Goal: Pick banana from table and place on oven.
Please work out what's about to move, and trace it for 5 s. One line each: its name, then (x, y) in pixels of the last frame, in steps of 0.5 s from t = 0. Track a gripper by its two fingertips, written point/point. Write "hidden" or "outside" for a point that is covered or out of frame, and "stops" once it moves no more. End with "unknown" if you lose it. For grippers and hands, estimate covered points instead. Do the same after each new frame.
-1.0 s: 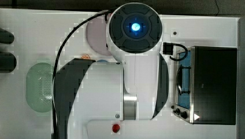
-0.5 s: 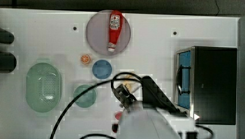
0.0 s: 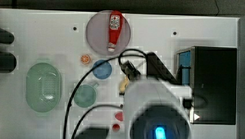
peeled toy banana: (127, 82) (127, 82) (127, 82) (127, 82) (127, 82) (129, 83) (136, 86) hidden hidden (222, 97) hidden
gripper: (148, 91)/(131, 70) (137, 93)/(125, 79) (135, 87)/(125, 74) (136, 87)/(127, 75) (132, 84)/(127, 78) (132, 87)/(128, 82) (139, 87)/(133, 80) (151, 80)/(144, 71) (184, 80)/(178, 72) (227, 98)/(219, 91) (237, 103)/(221, 89)

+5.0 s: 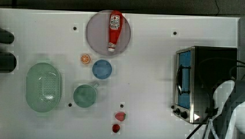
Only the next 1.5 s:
gripper: (237, 102)/(220, 88) (229, 87)/(208, 74) (188, 95)/(166, 75) (136, 99)/(113, 77)

